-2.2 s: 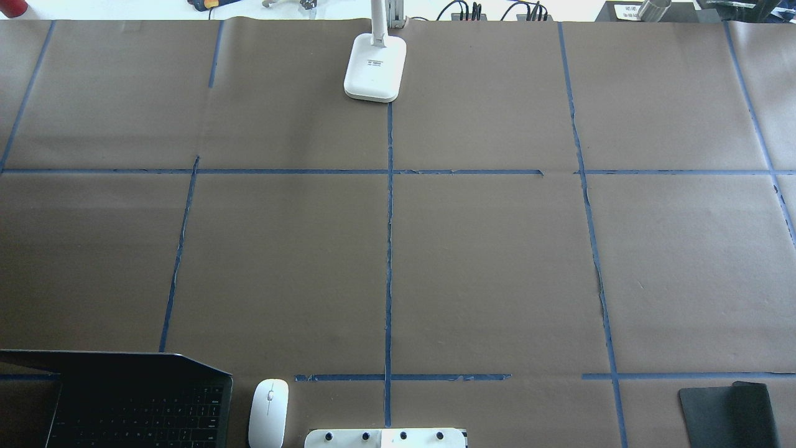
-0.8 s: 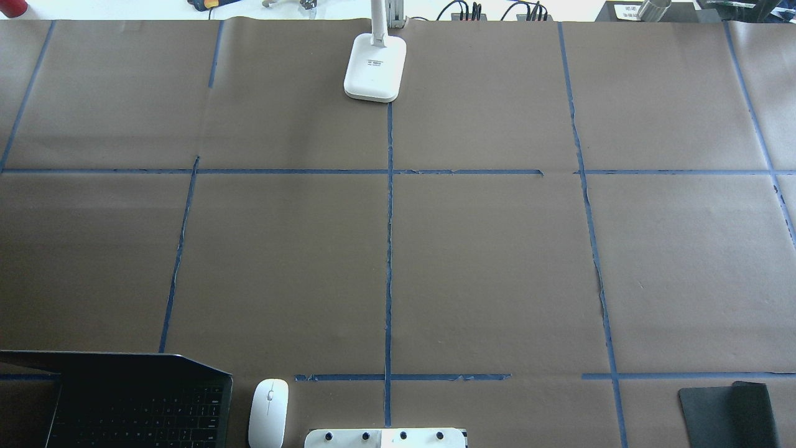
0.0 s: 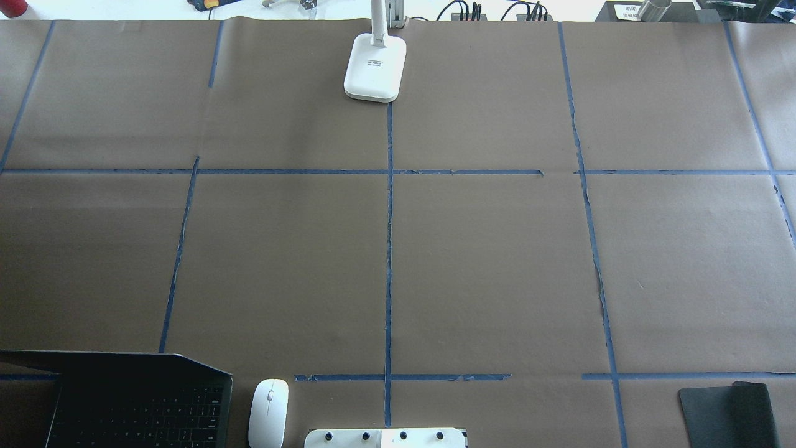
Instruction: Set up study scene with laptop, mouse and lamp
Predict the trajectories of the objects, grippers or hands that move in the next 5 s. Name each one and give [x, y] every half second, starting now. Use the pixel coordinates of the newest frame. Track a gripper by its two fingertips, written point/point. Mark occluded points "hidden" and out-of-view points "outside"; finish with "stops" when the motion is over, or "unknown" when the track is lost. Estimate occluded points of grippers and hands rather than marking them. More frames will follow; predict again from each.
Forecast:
grey open laptop: [119, 406] [119, 406] [119, 406] [119, 406] [121, 404] [126, 401] [130, 388] [142, 370] [163, 338] [199, 281] [238, 224]
robot's left gripper: outside outside [39, 245]/[37, 300] [90, 295]/[78, 356] [94, 315]/[78, 374] [95, 337]/[91, 355] [90, 331]/[89, 334] [90, 301]/[89, 305] [128, 259]/[127, 262] [168, 204]/[167, 207] [224, 150]/[224, 152]

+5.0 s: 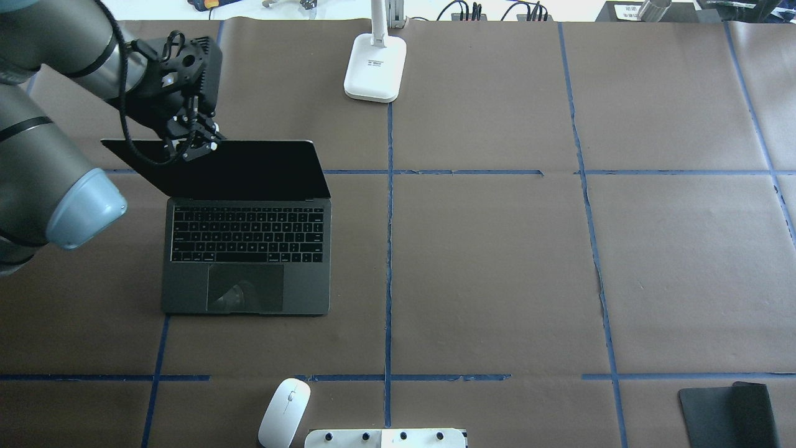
grey open laptop: [238, 224] [294, 177] [320, 158] [340, 148] stops
robot's left gripper: [224, 150]/[224, 152] [288, 102]/[288, 105] [329, 77]/[329, 79] [352, 74]/[352, 77] [341, 76]/[342, 87] [332, 52]/[333, 68] [273, 55]/[274, 74] [184, 74]/[184, 99] [93, 96]/[100, 125] outside/[3, 145] outside

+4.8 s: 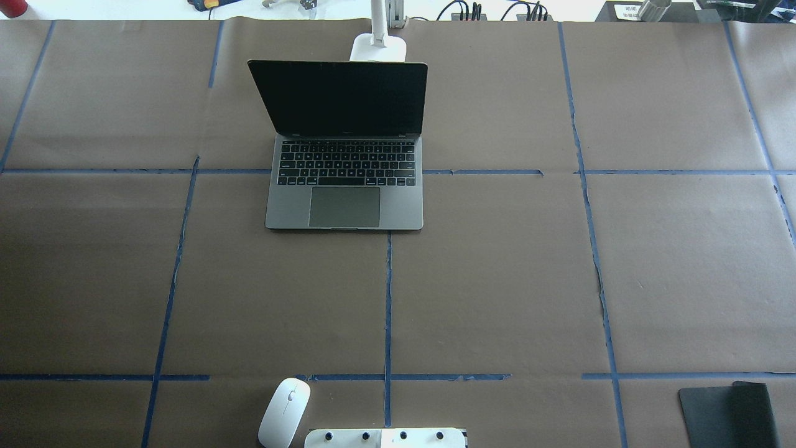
black mouse pad: [729, 421] [729, 421] [729, 421] [729, 421] [729, 421] [729, 421] [720, 418] [712, 415] [694, 402] [641, 352] [575, 283]
robot's right gripper: outside outside outside outside [769, 391]/outside [740, 409]/[781, 411] [748, 413]/[765, 413] [754, 409]/[755, 409] [709, 368]/[709, 368] [657, 310]/[657, 311] [590, 248]/[590, 248]

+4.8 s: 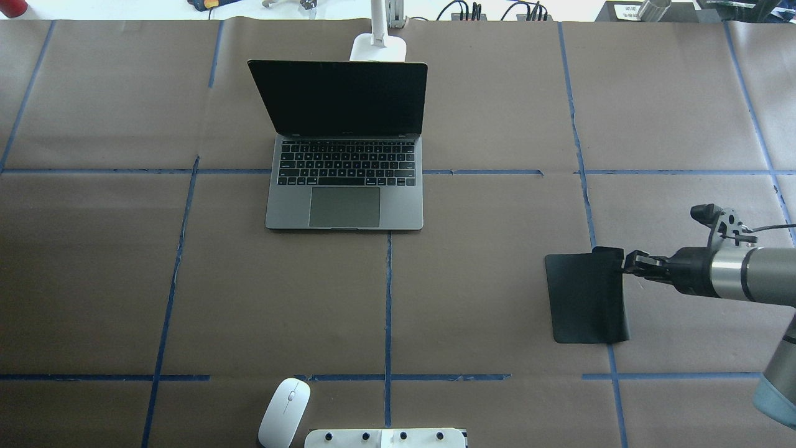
black mouse pad: [587, 296] [551, 258] [514, 219] [478, 180] stops
robot's left gripper: outside outside outside outside outside outside/[48, 186] [79, 226]/[131, 243] [138, 283]/[190, 302] [191, 348]/[243, 367] [237, 393]/[287, 416] [261, 399]/[307, 422]
robot's right gripper: [612, 269]/[613, 269] [546, 206]/[547, 206] [503, 166]/[504, 167] [506, 158]/[519, 163] [531, 148]/[570, 159] [599, 160]/[640, 165] [699, 184]/[738, 180] [788, 225]/outside outside outside outside

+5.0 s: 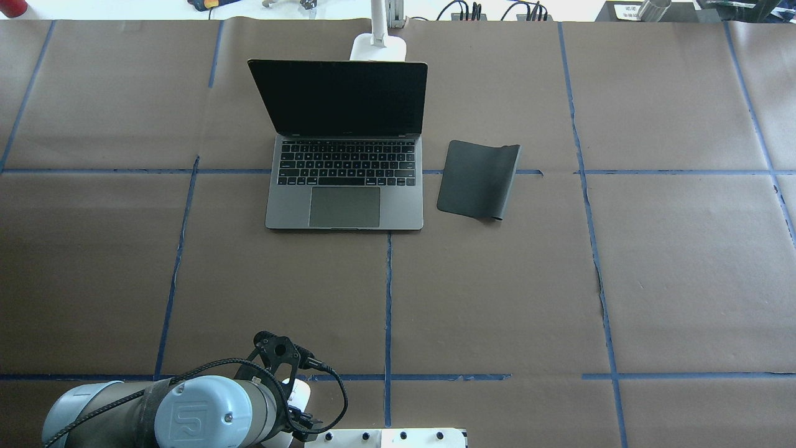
white computer mouse: [284, 413] [284, 414] [286, 412] [290, 406] [308, 370] [333, 317] [367, 269] [418, 228] [470, 188] [489, 178] [492, 183]
robot's left gripper: [261, 399]/[307, 422] [262, 401]/[307, 424] [268, 406]/[303, 423] [273, 403]/[304, 418] [280, 365]/[312, 378] [309, 309]/[341, 320] [347, 261]/[380, 268] [398, 214]/[430, 219] [459, 173]/[489, 175] [476, 160]/[506, 160] [479, 176]/[508, 176]

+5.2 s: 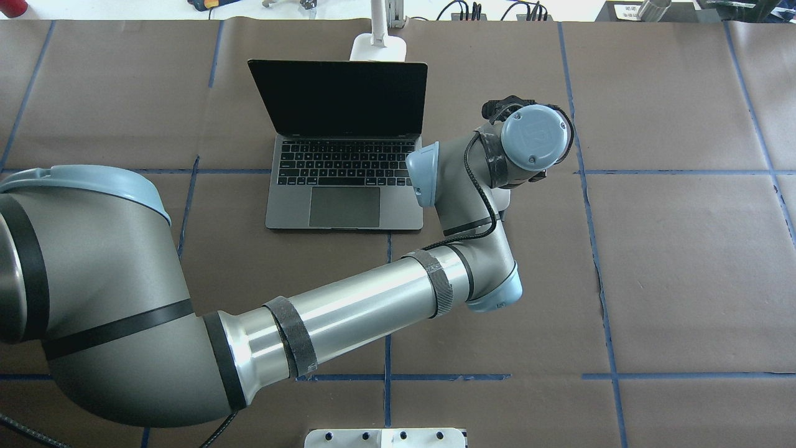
robot's left gripper: [480, 180]/[510, 180] [484, 177]/[530, 176] [458, 172]/[506, 171] [358, 191]/[406, 199] [233, 196]/[279, 216] [101, 192]/[144, 217] outside/[7, 215] outside outside outside outside

